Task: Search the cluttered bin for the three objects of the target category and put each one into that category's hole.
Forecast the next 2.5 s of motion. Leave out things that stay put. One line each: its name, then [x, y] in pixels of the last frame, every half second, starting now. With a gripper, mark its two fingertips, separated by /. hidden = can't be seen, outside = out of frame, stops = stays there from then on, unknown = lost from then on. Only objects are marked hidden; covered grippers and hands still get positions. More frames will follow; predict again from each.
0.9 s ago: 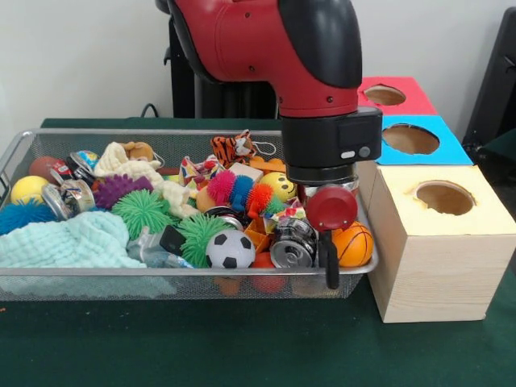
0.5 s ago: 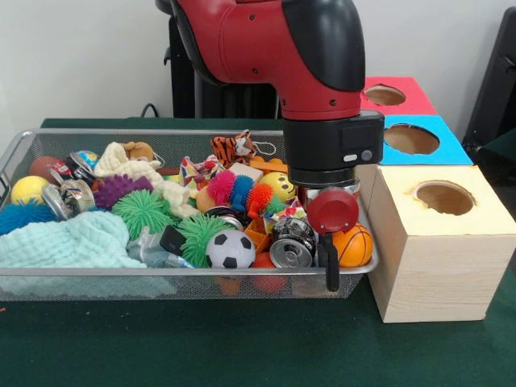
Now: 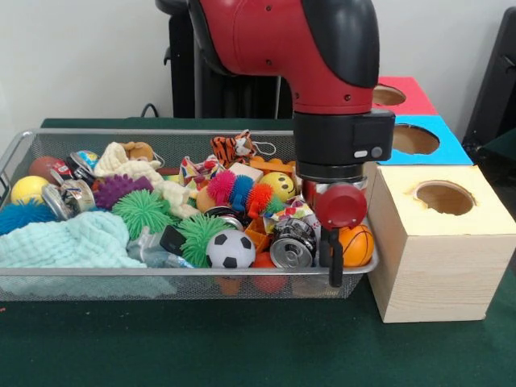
small orange basketball: [352, 244] [363, 231] [365, 225] [358, 222] [338, 236] [338, 236]
gripper: [329, 281]/[321, 267] [346, 258]/[335, 244] [357, 238]/[344, 224] [338, 236]/[328, 222] [321, 177]/[312, 162] [339, 63]/[329, 48]

